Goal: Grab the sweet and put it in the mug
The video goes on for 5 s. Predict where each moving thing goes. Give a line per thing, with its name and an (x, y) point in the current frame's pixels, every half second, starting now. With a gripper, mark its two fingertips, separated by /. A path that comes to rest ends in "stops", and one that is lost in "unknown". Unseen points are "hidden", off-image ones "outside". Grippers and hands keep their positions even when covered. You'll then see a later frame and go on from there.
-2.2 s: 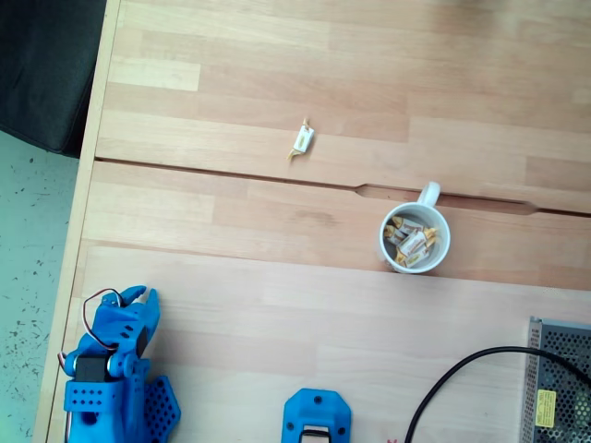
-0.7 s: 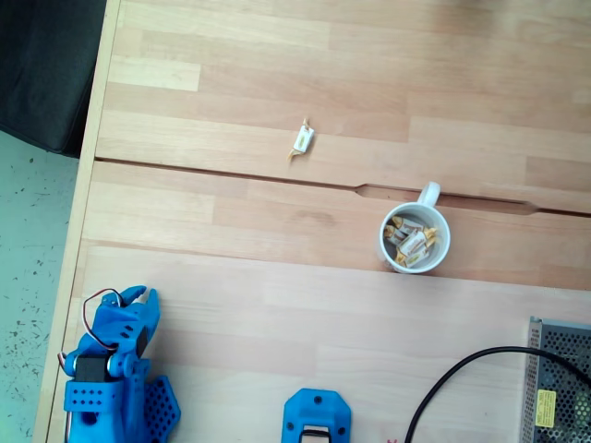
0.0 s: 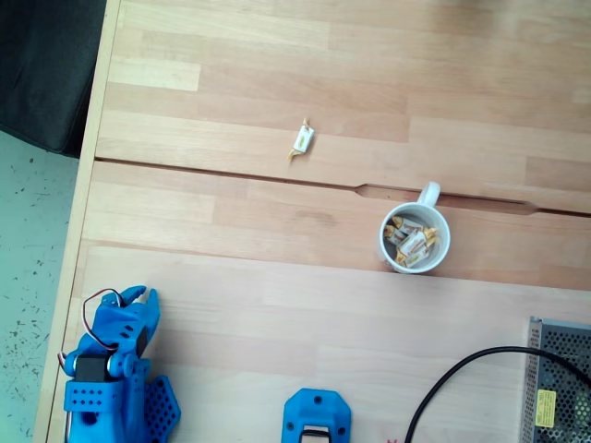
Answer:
gripper: (152, 289)/(149, 288) (151, 291)/(148, 290) (154, 285)/(151, 283) (216, 248)/(214, 246) (258, 215)/(256, 212) (274, 179)/(271, 177) (271, 148)/(269, 145) (300, 141)/(298, 139) (305, 140)/(298, 133) (320, 158)/(310, 146) (302, 128)/(290, 118)

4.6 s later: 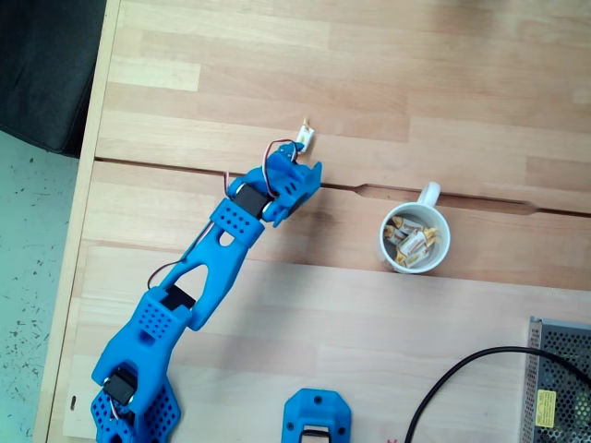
white wrapped sweet: (303, 139) (303, 139) (303, 139) (303, 139) (303, 139) (303, 139) (303, 139) (303, 139) (305, 140) (305, 132) (303, 117)
gripper: (320, 158)/(310, 146) (303, 128)/(291, 117) (312, 135)/(301, 124) (318, 149)/(307, 138) (318, 149)/(307, 139) (313, 133)/(302, 123) (311, 141)/(300, 131) (310, 147)/(299, 137) (310, 146)/(301, 138) (310, 146)/(305, 141) (313, 108)/(307, 103)

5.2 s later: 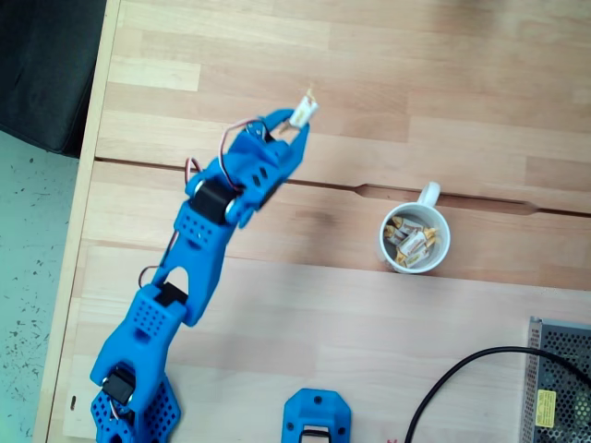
white wrapped sweet: (303, 112) (394, 214) (403, 261) (403, 261) (409, 258) (416, 255) stops
gripper: (308, 122)/(302, 117) (396, 225)/(392, 217) (404, 268)/(401, 260) (403, 267)/(400, 259) (401, 261)/(395, 247) (356, 243)/(354, 239) (249, 176)/(246, 173) (195, 175)/(192, 172) (149, 259)/(145, 258) (147, 278)/(143, 277) (147, 277)/(143, 276)

